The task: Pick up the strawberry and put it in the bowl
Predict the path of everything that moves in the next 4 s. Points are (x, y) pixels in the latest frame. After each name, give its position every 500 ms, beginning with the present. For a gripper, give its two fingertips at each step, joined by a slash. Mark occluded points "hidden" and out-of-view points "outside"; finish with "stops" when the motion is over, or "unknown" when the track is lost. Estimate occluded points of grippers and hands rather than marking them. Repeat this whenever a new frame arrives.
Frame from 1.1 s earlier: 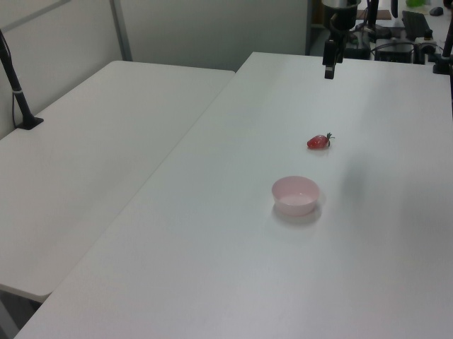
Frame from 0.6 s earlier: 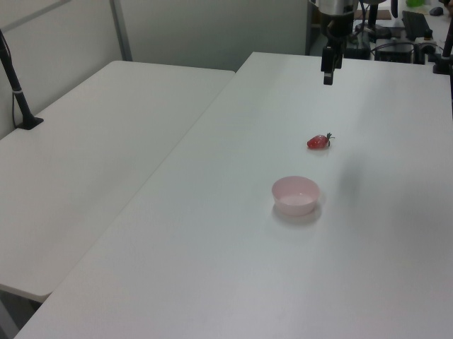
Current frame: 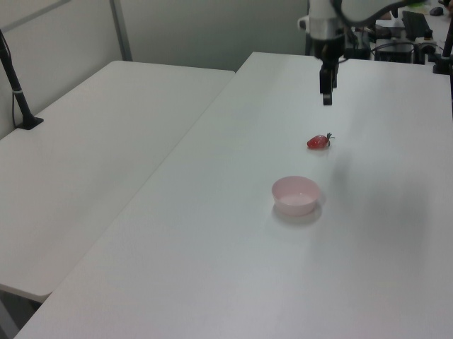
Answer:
red strawberry: (319, 142) (319, 142) (319, 142) (319, 141) (311, 126) (300, 159) (288, 191) (292, 200) (296, 195)
gripper: (333, 88)/(329, 104) (319, 119)/(315, 136) (321, 133)/(321, 149) (322, 140)/(323, 148) (314, 123)/(314, 131) (310, 162)/(311, 172) (300, 175)/(299, 192) (298, 149)/(290, 170) (329, 69)/(320, 84)

